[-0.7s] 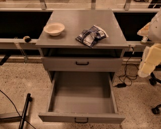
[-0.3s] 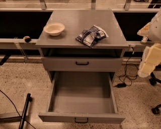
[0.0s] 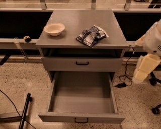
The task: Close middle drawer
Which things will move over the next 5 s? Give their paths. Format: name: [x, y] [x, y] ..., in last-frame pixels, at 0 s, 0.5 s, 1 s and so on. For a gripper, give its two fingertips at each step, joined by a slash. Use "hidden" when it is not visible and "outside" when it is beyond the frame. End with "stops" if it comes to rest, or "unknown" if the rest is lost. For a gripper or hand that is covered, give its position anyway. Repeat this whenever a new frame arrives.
robot gripper: [136, 43]/[136, 82] [125, 65]/[122, 99] [117, 78]/[114, 111] [111, 85]/[109, 118] [106, 94]/[104, 123] [99, 106]/[98, 126] [96, 117]/[96, 125] [94, 124]/[94, 126] stops

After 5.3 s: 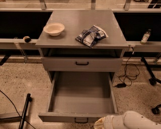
grey drawer with black handle: [82, 98] [82, 98] [82, 98] [82, 97] [82, 94] [82, 90] [83, 84] [83, 84] [83, 84] [83, 82] [83, 79]
robot gripper: [94, 126]/[94, 127] [96, 126]/[96, 128] [97, 125]/[97, 126] [97, 121]/[97, 123] [97, 117]/[97, 118] [97, 112]/[97, 113] [97, 104]/[97, 105] [97, 103]/[97, 105] [96, 101]/[96, 102] [97, 98]/[97, 99] [96, 93]/[96, 95]

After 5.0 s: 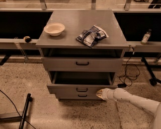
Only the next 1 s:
grey drawer with black handle: [83, 79] [83, 76] [83, 75]
robot gripper: [96, 93]/[96, 95] [96, 91]/[96, 92] [95, 88]/[95, 89]

